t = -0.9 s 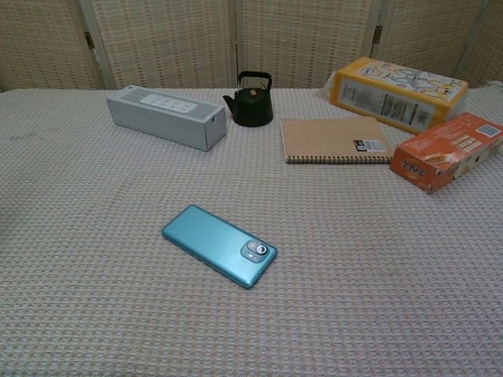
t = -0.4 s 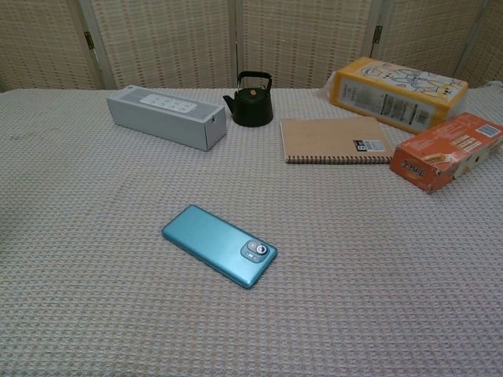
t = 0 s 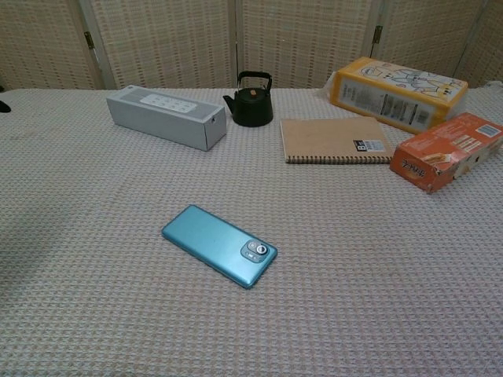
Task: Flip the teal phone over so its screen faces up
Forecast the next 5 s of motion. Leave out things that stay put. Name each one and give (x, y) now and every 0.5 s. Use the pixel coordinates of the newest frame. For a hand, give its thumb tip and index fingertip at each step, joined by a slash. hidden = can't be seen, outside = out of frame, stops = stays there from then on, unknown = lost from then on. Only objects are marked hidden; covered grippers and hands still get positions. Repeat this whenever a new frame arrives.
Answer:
teal phone: (219, 244) (219, 244) (219, 244) (219, 244) (219, 244) (219, 244) (220, 243) (221, 243) (227, 241) (234, 218) (234, 184)
five-fingered robot hand: outside (121, 214)/(178, 164) (186, 247)/(248, 205) (209, 261)/(262, 224) (222, 268)/(268, 236) (219, 269)/(264, 235) (222, 272)/(265, 239) (222, 273)/(266, 240) (231, 269)/(271, 231) (238, 237)/(272, 195) (233, 183)/(255, 141)

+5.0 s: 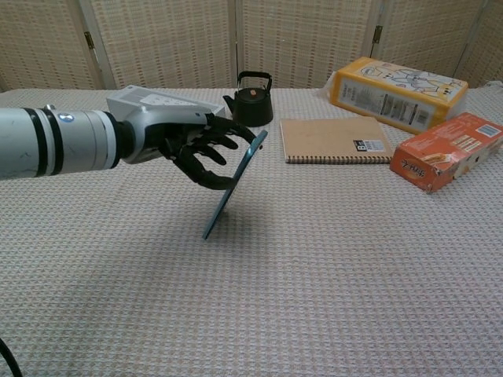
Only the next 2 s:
teal phone: (234, 184) (214, 173) (187, 206) stops
five-fingered robot hand: (233, 183)/(255, 141) (204, 157)/(205, 120) (158, 149)/(171, 109) (118, 128)/(134, 87) outside

